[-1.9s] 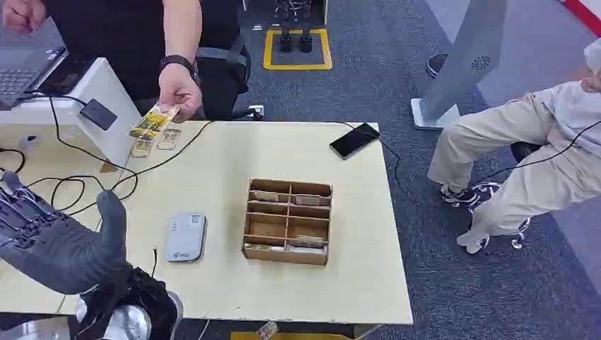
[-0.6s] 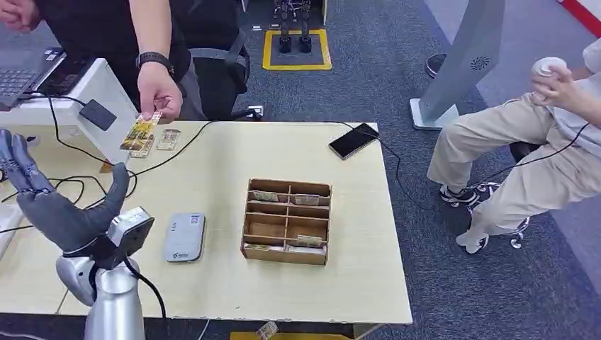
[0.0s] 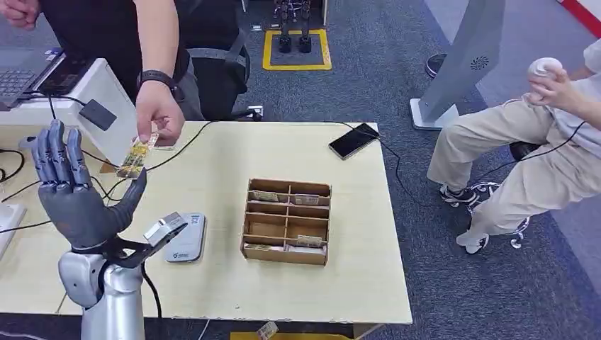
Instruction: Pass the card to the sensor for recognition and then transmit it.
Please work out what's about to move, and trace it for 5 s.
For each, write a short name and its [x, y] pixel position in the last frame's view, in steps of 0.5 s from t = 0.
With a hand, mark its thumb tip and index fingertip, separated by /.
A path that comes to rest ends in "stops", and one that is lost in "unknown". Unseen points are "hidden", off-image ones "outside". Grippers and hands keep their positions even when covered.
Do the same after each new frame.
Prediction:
yellow printed card: [138, 155] [132, 154] [126, 154] [123, 154] [125, 155] [134, 167] [153, 194] [172, 222] [182, 234] [190, 241] [208, 246]
gray card reader: [185, 237] [185, 237] [185, 237] [184, 237] [183, 237] [185, 236] [193, 235] [200, 234] stops
white round handheld device: [546, 69] [548, 72] [550, 74] [546, 86] [532, 113] [521, 132] [516, 137] [511, 142] stops
robot hand: [142, 170]/[74, 131] [129, 169]/[88, 141] [116, 167]/[101, 152] [110, 167]/[110, 159] [112, 168]/[112, 161] [121, 179]/[122, 171] [144, 203]/[144, 195] [166, 227]/[167, 220] [177, 238]/[178, 231] [186, 246]/[186, 239] [204, 255]/[205, 249]
standing person's right hand (with watch): [145, 140]/[155, 138] [146, 137]/[149, 139] [148, 133]/[143, 140] [154, 149]/[149, 158] [167, 191]/[173, 202] [178, 217]/[190, 228] [185, 218]/[199, 226] [192, 220]/[208, 225] [193, 219]/[213, 223] [193, 219]/[218, 221] [195, 217]/[220, 219]
standing person's left hand: [24, 8]/[23, 17] [27, 9]/[26, 18] [29, 10]/[28, 18] [41, 11]/[38, 20] [65, 14]/[61, 21] [80, 16]/[77, 22] [81, 14]/[81, 22] [83, 13]/[85, 22] [85, 13]/[87, 22] [87, 13]/[89, 22] [91, 12]/[93, 22]
seated person's hand: [547, 68]/[529, 78] [548, 71]/[531, 80] [549, 74]/[534, 82] [544, 87]/[530, 94] [528, 113]/[518, 120] [517, 131]/[509, 138] [513, 136]/[504, 141] [509, 141]/[499, 145] stops

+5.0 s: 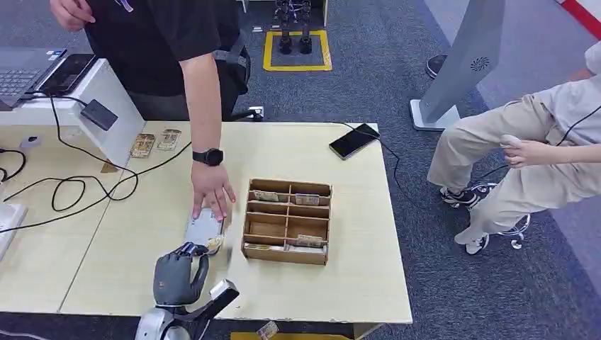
yellow printed card: [208, 246] [212, 248] [183, 216] [153, 185] [152, 147] [143, 146] stops
white round handheld device: [512, 145] [514, 140] [527, 97] [540, 54] [533, 45] [562, 62] hidden hidden hidden [589, 75] [564, 84]
robot hand: [204, 255]/[205, 249] [209, 260]/[211, 254] [182, 228]/[178, 223] [154, 195]/[144, 192] [147, 153]/[134, 147] [161, 147]/[85, 128] [170, 181]/[110, 162] [179, 215]/[136, 197] [227, 257]/[196, 203] [263, 272]/[251, 210] [270, 269]/[275, 213]
standing person's right hand (with watch): [195, 217]/[220, 219] [194, 219]/[220, 220] [174, 189]/[200, 204] [153, 159]/[180, 188] [177, 137]/[175, 145] [139, 140]/[140, 148] [136, 138]/[138, 149] [133, 135]/[136, 149] [168, 129]/[173, 143] stops
standing person's left hand: [91, 12]/[93, 22] [93, 12]/[96, 22] [90, 12]/[92, 21] [87, 11]/[89, 20] [82, 11]/[84, 20] [82, 12]/[84, 21] [79, 12]/[81, 20] [77, 11]/[79, 19] [54, 5]/[56, 12] outside outside
seated person's hand: [510, 142]/[501, 147] [516, 134]/[504, 138] [534, 92]/[517, 96] [551, 50]/[531, 54] [547, 40]/[522, 46] [572, 54]/[548, 64] outside outside outside [589, 69]/[574, 73] [567, 81]/[550, 83]

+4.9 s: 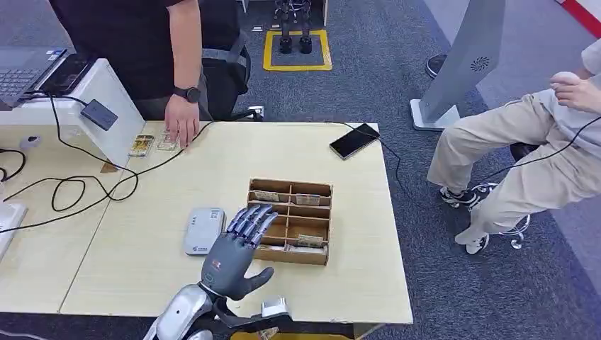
yellow printed card: [258, 247] [258, 247] [258, 247] [259, 246] [259, 243] [260, 241] [263, 234] [267, 225] [269, 227] [270, 237] [270, 247]
white round handheld device: [566, 83] [555, 91] [544, 100] [540, 104] [542, 104] [543, 105] [547, 105] [551, 104] [551, 105] [549, 107] [547, 109]
robot hand: [270, 271]/[276, 214] [267, 263]/[268, 209] [264, 256]/[260, 203] [263, 253]/[259, 210] [263, 251]/[263, 225] [264, 249]/[266, 239] [260, 252]/[255, 229] [256, 255]/[240, 213] [255, 259]/[238, 213] [257, 262]/[246, 225] [258, 266]/[254, 236]
standing person's right hand (with watch): [168, 131]/[173, 142] [171, 129]/[177, 141] [174, 127]/[181, 139] [175, 126]/[183, 139] [175, 126]/[183, 139] [175, 126]/[182, 139] [209, 140]/[219, 149] [253, 157]/[266, 161] [270, 182]/[283, 185] [270, 214]/[279, 217] [270, 245]/[276, 249]
standing person's left hand: outside outside [72, 54]/[68, 60] [73, 54]/[68, 60] [73, 54]/[69, 60] [74, 54]/[69, 60] [77, 53]/[73, 60] [81, 53]/[77, 59] [87, 53]/[84, 60] [95, 54]/[92, 61] [103, 55]/[100, 62]
seated person's hand: [569, 80]/[552, 81] [558, 88]/[542, 91] [547, 96]/[531, 100] [544, 100]/[528, 104] [545, 101]/[529, 104] [546, 102]/[530, 103] [550, 102]/[534, 102] [553, 101]/[537, 100] [554, 102]/[538, 101] [553, 103]/[537, 104] [552, 105]/[536, 107]

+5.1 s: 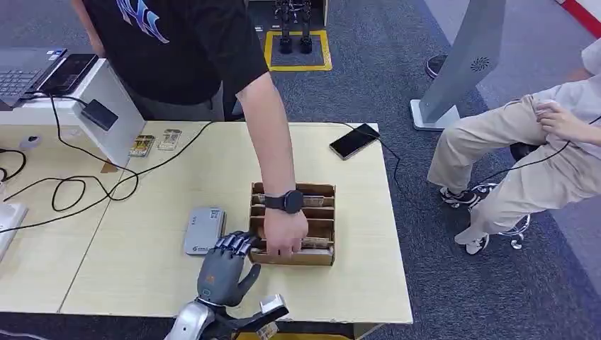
robot hand: [258, 267]/[255, 239] [260, 277]/[258, 231] [260, 270]/[260, 244] [258, 263]/[260, 249] [258, 263]/[261, 249] [263, 272]/[264, 239] [267, 279]/[268, 232] [269, 282]/[273, 237] [272, 284]/[278, 241] [273, 286]/[282, 244] [270, 281]/[277, 238]
standing person's right hand (with watch): [269, 252]/[275, 255] [272, 182]/[276, 192] [267, 178]/[281, 182] [256, 178]/[269, 187] [249, 177]/[261, 189] [247, 177]/[260, 189] stops

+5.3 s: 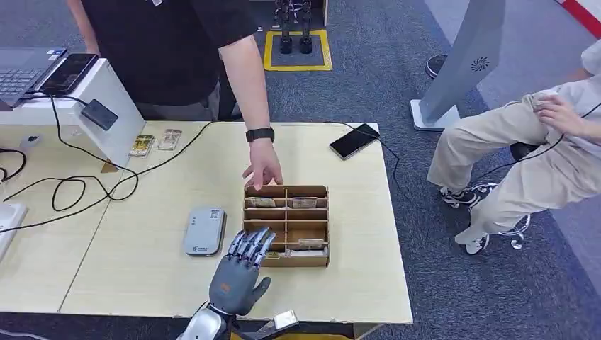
white round handheld device: [547, 104] [547, 103] [545, 102] [550, 99] [548, 99] [543, 103] [537, 107] [533, 109] [529, 112] stops
robot hand: [268, 279]/[274, 235] [260, 258]/[262, 239] [252, 255]/[254, 239] [255, 265]/[250, 218] [250, 265]/[232, 216] [254, 269]/[235, 218] [258, 273]/[239, 221] [259, 274]/[247, 224] [259, 275]/[256, 227] [255, 263]/[252, 241] [252, 256]/[252, 244]
standing person's right hand (with watch): [243, 177]/[257, 189] [243, 177]/[257, 189] [244, 178]/[257, 188] [243, 181]/[258, 186] [242, 178]/[257, 183] [241, 171]/[253, 181] stops
seated person's hand: [551, 98]/[536, 106] [550, 97]/[535, 105] [549, 99]/[533, 104] [554, 96]/[537, 106] [551, 96]/[535, 106] [545, 99]/[531, 108] [540, 103]/[527, 110] [537, 105]/[524, 112] [534, 108]/[520, 114] stops

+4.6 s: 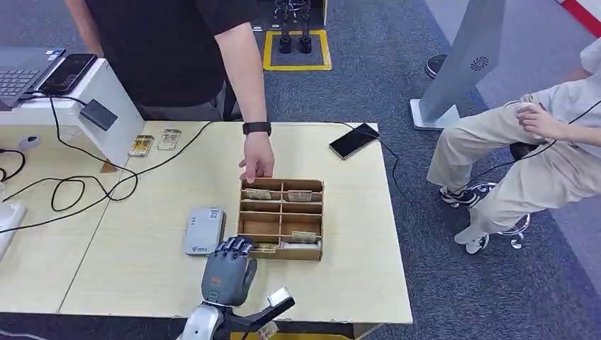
yellow printed card: [262, 248] [261, 249] [262, 252] [261, 255] [259, 256] [258, 256] [255, 256] stops
white round handheld device: [527, 113] [528, 113] [544, 93] [571, 59] [580, 47] [580, 51] [579, 55] [580, 62] [581, 70] [569, 81] [554, 90]
robot hand: [254, 260]/[251, 244] [252, 255]/[252, 244] [253, 254]/[254, 246] [230, 236]/[235, 229] [188, 210]/[199, 202] [209, 210]/[196, 188] [232, 212]/[186, 179] [240, 219]/[180, 176] [250, 229]/[196, 178] [268, 251]/[238, 200] [273, 267]/[275, 224]
standing person's right hand (with watch): [240, 165]/[250, 181] [239, 168]/[248, 185] [239, 168]/[248, 187] [237, 168]/[247, 186] [240, 178]/[251, 184] [244, 222]/[255, 231] [246, 257]/[253, 269] [242, 196]/[243, 204] [227, 129]/[230, 134] [182, 93]/[187, 99] [160, 82]/[166, 88]
standing person's left hand: [104, 54]/[100, 62] [104, 54]/[100, 62] [103, 54]/[99, 62] [102, 54]/[99, 62] [102, 54]/[99, 62] [107, 52]/[103, 60] [110, 51]/[107, 59] [104, 51]/[98, 59] [88, 51]/[82, 59] outside outside
seated person's hand: [532, 108]/[517, 115] [533, 109]/[519, 116] [548, 91]/[533, 98] [573, 60]/[557, 67] [581, 48]/[565, 56] [579, 50]/[565, 60] [577, 52]/[564, 64] [579, 57]/[565, 69] [581, 65]/[567, 75] [570, 74]/[555, 83] [555, 84]/[542, 91]

